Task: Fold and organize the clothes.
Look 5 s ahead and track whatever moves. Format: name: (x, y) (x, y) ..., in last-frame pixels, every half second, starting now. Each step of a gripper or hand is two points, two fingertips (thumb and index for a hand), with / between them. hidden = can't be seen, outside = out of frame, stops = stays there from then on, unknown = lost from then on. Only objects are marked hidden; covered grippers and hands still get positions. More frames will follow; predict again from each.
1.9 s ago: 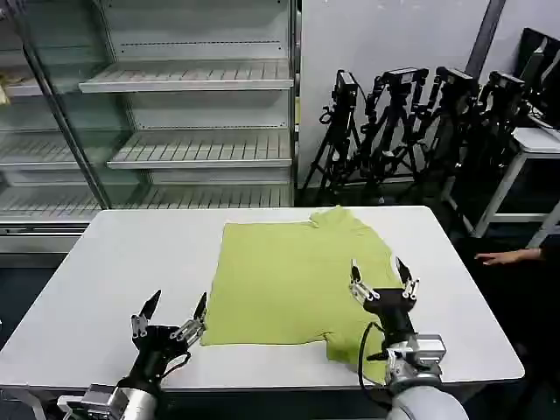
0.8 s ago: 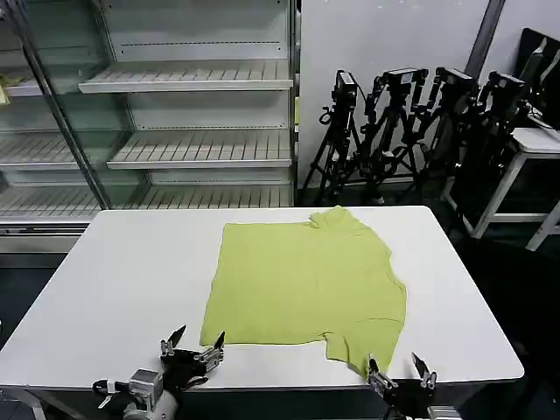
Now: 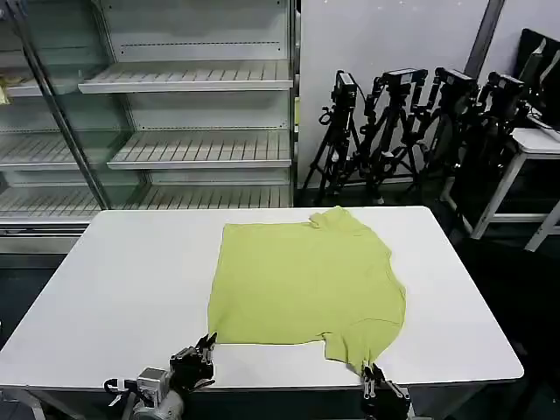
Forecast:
lime green T-shirt: (308, 287) (305, 282) (303, 275) (301, 269) (301, 267) (300, 266) (300, 265) (300, 265) (300, 265) (304, 268) (308, 282)
robot's left gripper: (212, 332)/(213, 332) (199, 324)/(200, 324) (198, 306)/(200, 306) (202, 292)/(204, 292) (211, 279)/(212, 279) (202, 274)/(231, 279) (194, 280)/(223, 284) (195, 290)/(225, 294) (214, 292)/(215, 292) (211, 293)/(212, 293) (209, 304)/(210, 304)
robot's right gripper: (366, 362)/(366, 362) (376, 344)/(376, 344) (382, 305)/(382, 305) (370, 274)/(370, 274) (363, 262)/(363, 262) (347, 267)/(377, 265) (355, 265)/(385, 264) (374, 281)/(405, 281) (388, 296)/(388, 296) (390, 303)/(390, 303) (400, 315)/(400, 315)

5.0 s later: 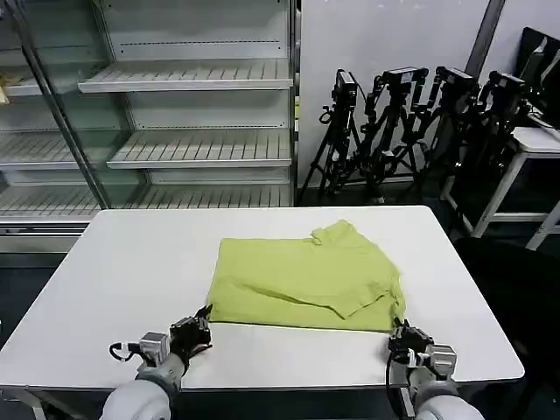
lime green T-shirt: (308, 281) (306, 303) (304, 314) (303, 315) (303, 315) (303, 315) (302, 315) (302, 316) (300, 315) stops
robot's left gripper: (209, 303)/(210, 303) (203, 333)/(204, 334) (169, 337)/(205, 341) (162, 314)/(198, 317) (183, 284)/(214, 287) (201, 264)/(228, 266) (217, 261)/(218, 261) (218, 267)/(219, 267) (214, 260)/(215, 261) (212, 258)/(213, 258) (209, 268)/(210, 268)
robot's right gripper: (399, 314)/(399, 314) (391, 336)/(416, 335) (397, 325)/(435, 324) (388, 288)/(423, 287) (349, 250)/(379, 249) (338, 237)/(365, 237) (351, 243)/(351, 243) (352, 247)/(352, 247) (350, 239)/(350, 239) (357, 228)/(357, 228) (372, 242)/(372, 242)

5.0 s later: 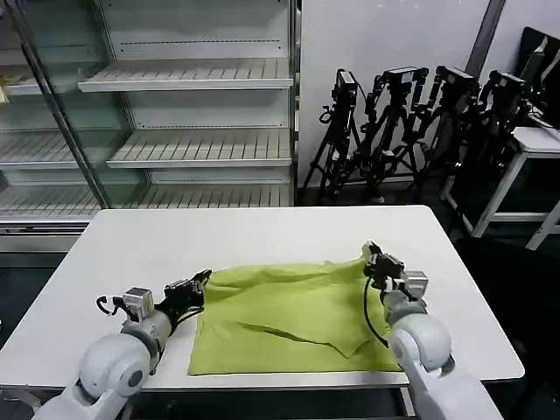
lime green T-shirt: (298, 318) (304, 328) (304, 334) (304, 334) (304, 334) (298, 335) (291, 335) (277, 333) (235, 323) (233, 321) (247, 323)
human hand on the left: outside outside outside outside outside outside outside outside (546, 207)/(535, 204) (532, 228)/(516, 225) (512, 251)/(497, 249)
robot's left gripper: (209, 268)/(210, 268) (212, 288)/(213, 288) (211, 308)/(212, 308) (194, 309)/(225, 316) (202, 316)/(233, 318) (223, 321)/(224, 321) (222, 320)/(224, 320) (184, 311)/(185, 311) (118, 277)/(119, 277) (189, 270)/(189, 270) (253, 284)/(260, 281)
robot's right gripper: (372, 242)/(372, 242) (394, 263)/(394, 263) (396, 293)/(405, 293) (387, 304)/(421, 304) (393, 308)/(428, 309) (392, 309)/(427, 311) (395, 308)/(430, 310) (393, 306)/(429, 308) (393, 306)/(429, 308) (398, 311)/(434, 313) (402, 313)/(438, 316)

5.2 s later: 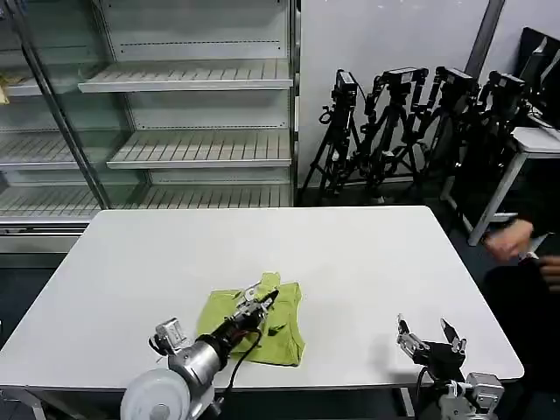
lime green T-shirt: (250, 323) (252, 323) (254, 324) (255, 324) (259, 324) (237, 318) (173, 298) (109, 279) (115, 280) (160, 302) (201, 301)
human hand on the left: (505, 258)/(492, 255) outside outside outside (550, 271)/(543, 267) (543, 289)/(535, 283) outside outside outside outside outside
robot's left gripper: (258, 293)/(279, 285) (256, 292)/(280, 288) (202, 298)/(228, 293) (202, 308)/(227, 301) (224, 302)/(226, 302) (228, 300)/(229, 299) (219, 292)/(220, 291) (109, 252)/(111, 252) (97, 239)/(99, 239) (178, 279)/(180, 280) (242, 299)/(244, 300)
robot's right gripper: (402, 312)/(438, 315) (399, 311)/(434, 314) (395, 311)/(430, 313) (397, 313)/(432, 315) (400, 314)/(436, 317) (402, 314)/(439, 318) (405, 311)/(442, 315) (396, 307)/(431, 310) (399, 306)/(434, 310) (406, 310)/(442, 315) (414, 313)/(450, 319)

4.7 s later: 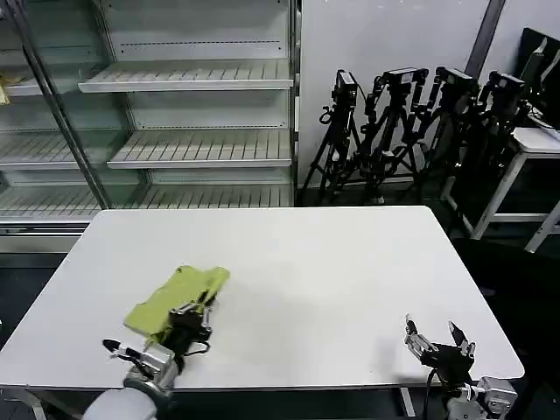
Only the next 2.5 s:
lime green T-shirt: (177, 304) (217, 299) (257, 295) (270, 298) stops
robot's left gripper: (205, 284)/(207, 284) (265, 305)/(266, 305) (291, 277)/(311, 278) (292, 260)/(320, 263) (224, 255)/(255, 260) (172, 274)/(207, 279)
robot's right gripper: (409, 312)/(445, 317) (415, 314)/(452, 319) (416, 314)/(453, 320) (411, 306)/(448, 308) (391, 292)/(429, 290) (374, 288)/(411, 285)

